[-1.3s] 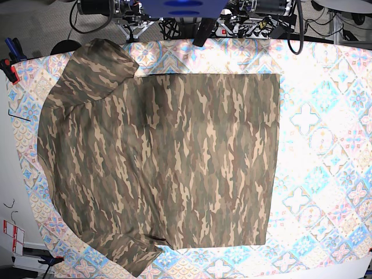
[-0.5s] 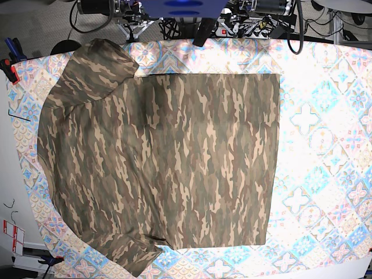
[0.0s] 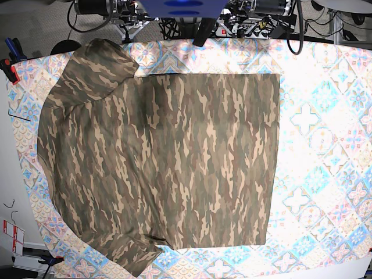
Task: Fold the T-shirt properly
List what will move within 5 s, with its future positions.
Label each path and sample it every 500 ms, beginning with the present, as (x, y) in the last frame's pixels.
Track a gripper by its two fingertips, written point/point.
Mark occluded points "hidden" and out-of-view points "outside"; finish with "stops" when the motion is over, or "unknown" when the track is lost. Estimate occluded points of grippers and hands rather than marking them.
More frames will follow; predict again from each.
robot's left gripper: (233, 21)/(232, 21) (242, 10)/(241, 10) (247, 7)/(246, 7) (250, 12)/(249, 12) (257, 33)/(256, 33) (264, 79)/(262, 79) (266, 83)/(263, 83) (288, 90)/(286, 90) (298, 100)/(296, 100) (296, 97)/(293, 97) (295, 87)/(293, 86)
robot's right gripper: (136, 17)/(136, 17) outside outside outside (110, 4)/(110, 4) (83, 47)/(83, 47) (79, 66)/(79, 66) (91, 74)/(71, 72) (80, 70)/(66, 62) (90, 71)/(77, 64) (93, 70)/(80, 64)

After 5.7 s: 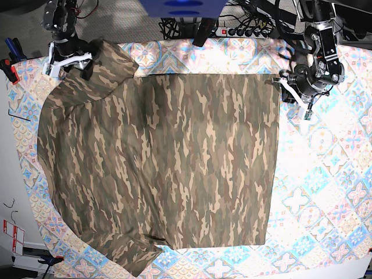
robot's left gripper: (271, 89)/(269, 89) (259, 87)/(258, 87) (236, 80)/(235, 79) (237, 64)/(237, 64) (244, 82)/(235, 77) (217, 101)/(202, 90) (210, 103)/(196, 91) (220, 108)/(204, 98) (226, 101)/(212, 91) (222, 91)/(221, 90) (241, 91)/(239, 90)
robot's right gripper: (97, 69)/(84, 64) (105, 65)/(103, 65) (89, 63)/(88, 63) stops

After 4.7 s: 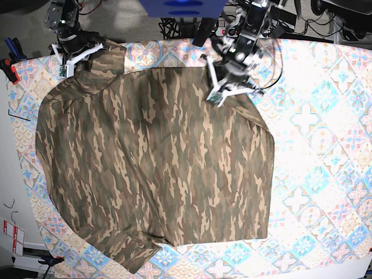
camouflage T-shirt: (151, 154) (158, 151) (163, 156) (164, 167) (166, 173) (169, 178) (172, 184) stops
robot's left gripper: (228, 87)/(227, 86) (249, 76)/(248, 75) (270, 86)/(269, 85) (278, 101)/(277, 101) (281, 130)/(280, 130) (286, 146)/(285, 146) (283, 156)/(282, 155) (285, 159)/(284, 158) (300, 164)/(271, 157) (307, 166)/(276, 161) (303, 131)/(274, 126)
robot's right gripper: (92, 64)/(91, 64) (92, 64)/(91, 64) (84, 83)/(83, 83) (78, 104)/(77, 104) (64, 135)/(63, 135) (70, 148)/(70, 147) (76, 172)/(76, 172) (88, 180)/(88, 180) (88, 186)/(76, 186) (84, 190)/(70, 192) (77, 168)/(63, 169)

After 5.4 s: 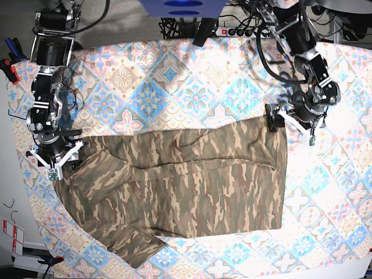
camouflage T-shirt: (173, 186) (172, 186) (171, 186) (171, 186) (171, 186) (170, 186) (167, 174) (164, 158) (157, 137) (155, 117) (155, 114)
robot's left gripper: (295, 126)/(269, 125) (277, 138)/(252, 136) (277, 139)/(257, 138) (278, 139)/(257, 137) (278, 139)/(257, 137) (274, 139)/(257, 137) (260, 133)/(259, 133) (267, 108)/(265, 107) (267, 85)/(266, 84) (268, 66)/(266, 65) (273, 62)/(271, 62)
robot's right gripper: (74, 163)/(60, 164) (62, 155)/(49, 154) (75, 154)/(58, 151) (72, 154)/(57, 149) (64, 155)/(50, 148) (77, 147)/(68, 143) (76, 140)/(74, 140) (64, 114)/(62, 114) (56, 87)/(54, 87) (54, 61)/(52, 61) (56, 56)/(54, 56)

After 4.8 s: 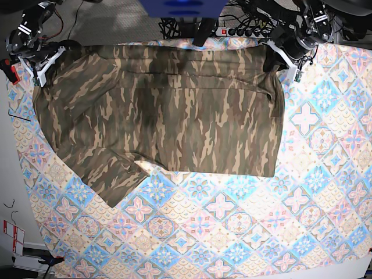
camouflage T-shirt: (155, 115) (156, 113) (156, 111) (156, 110) (163, 109) stops
robot's left gripper: (272, 64)/(270, 63) (274, 62)/(271, 61) (280, 67)/(267, 63) (285, 69)/(272, 65) (298, 71)/(276, 63) (308, 89)/(283, 82) (321, 124)/(296, 117) (325, 125)/(301, 118) stops
robot's right gripper: (55, 56)/(53, 56) (57, 56)/(54, 56) (55, 68)/(43, 68) (47, 81)/(32, 83) (48, 81)/(30, 83) (48, 82)/(30, 84) (51, 120)/(32, 124) (69, 161)/(50, 167) (97, 170)/(80, 176) (114, 167)/(97, 171) (90, 171)/(73, 173)

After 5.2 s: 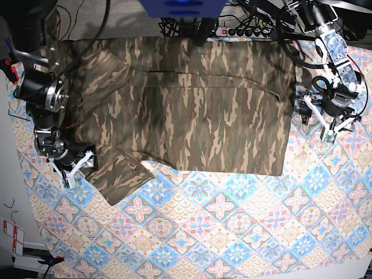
camouflage T-shirt: (163, 109) (165, 109) (165, 109) (165, 109) (165, 108) (164, 106) (163, 102) stops
robot's left gripper: (330, 127)/(306, 119) (332, 164)/(310, 160) (291, 168)/(272, 166) (268, 161)/(260, 160) (263, 154)/(262, 154) (272, 153)/(271, 153) (282, 139)/(281, 139) (291, 139)/(291, 139) stops
robot's right gripper: (97, 160)/(79, 161) (112, 163)/(96, 165) (113, 162)/(96, 164) (111, 161)/(99, 163) (105, 161)/(104, 161) (88, 162)/(87, 162) (66, 158)/(64, 158) (59, 148)/(54, 150) (99, 163)/(77, 174) (113, 151)/(93, 157) (104, 159)/(104, 159)

